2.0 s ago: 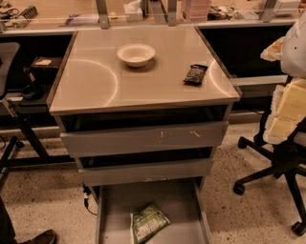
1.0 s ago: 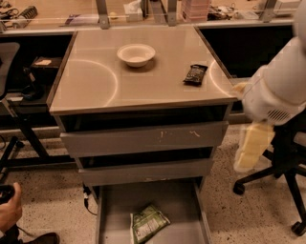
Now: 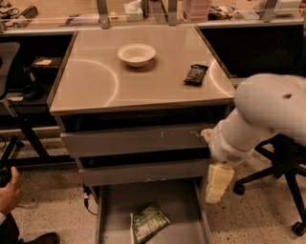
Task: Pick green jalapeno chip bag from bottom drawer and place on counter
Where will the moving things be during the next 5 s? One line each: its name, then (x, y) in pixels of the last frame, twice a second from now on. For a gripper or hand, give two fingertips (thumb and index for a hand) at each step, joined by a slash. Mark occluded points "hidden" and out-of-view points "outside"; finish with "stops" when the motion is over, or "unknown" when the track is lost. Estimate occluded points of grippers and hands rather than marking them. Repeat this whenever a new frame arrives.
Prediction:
robot gripper with yellow fingers: (211, 201)/(202, 133) (192, 220)/(187, 162) (186, 226)/(183, 172) (175, 225)/(175, 175) (165, 223)/(171, 178) (165, 225)/(170, 182) (162, 230)/(167, 188) (159, 233)/(164, 192) (156, 236)/(161, 196) (150, 235)/(154, 197) (150, 237)/(153, 200)
human hand: (13, 168)/(4, 172) outside outside (8, 183)/(0, 190) outside outside outside outside outside outside outside

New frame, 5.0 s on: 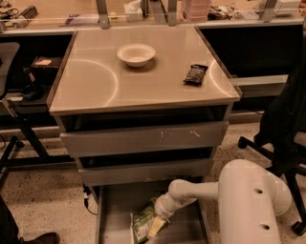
robot gripper with yellow fingers: (150, 237)/(153, 200) (150, 234)/(154, 199) (151, 234)/(155, 200) (150, 234)/(154, 203) (149, 232)/(152, 207) (148, 227)/(150, 213) (148, 225)/(148, 217) (148, 223)/(148, 216) (148, 221)/(148, 215) stops

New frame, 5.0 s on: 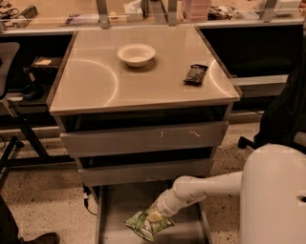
green jalapeno chip bag: (148, 224) (145, 217) (142, 211) (141, 203) (144, 191) (146, 181) (147, 173) (151, 160) (152, 142) (153, 131) (150, 114)
robot gripper with yellow fingers: (149, 219)/(149, 213) (146, 213)/(147, 206) (144, 206)/(144, 200) (143, 198)/(144, 191) (145, 185)/(146, 179) (147, 175)/(148, 168) (148, 167)/(149, 161) (152, 153)/(153, 146) (154, 135)/(155, 128) (155, 123)/(156, 116) (152, 107)/(153, 100)

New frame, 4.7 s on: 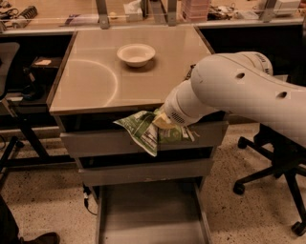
green jalapeno chip bag: (153, 131) (148, 106) (140, 81) (140, 77) (133, 67) (123, 57) (112, 52) (105, 63) (99, 74) stops
robot gripper with yellow fingers: (155, 123)/(156, 116) (150, 99)/(151, 91) (141, 75)/(142, 68) (141, 70)/(142, 63) (135, 61)/(136, 54) (125, 51)/(126, 45) (114, 46)/(115, 40) (106, 57)/(107, 51) (101, 68)/(102, 62) stops

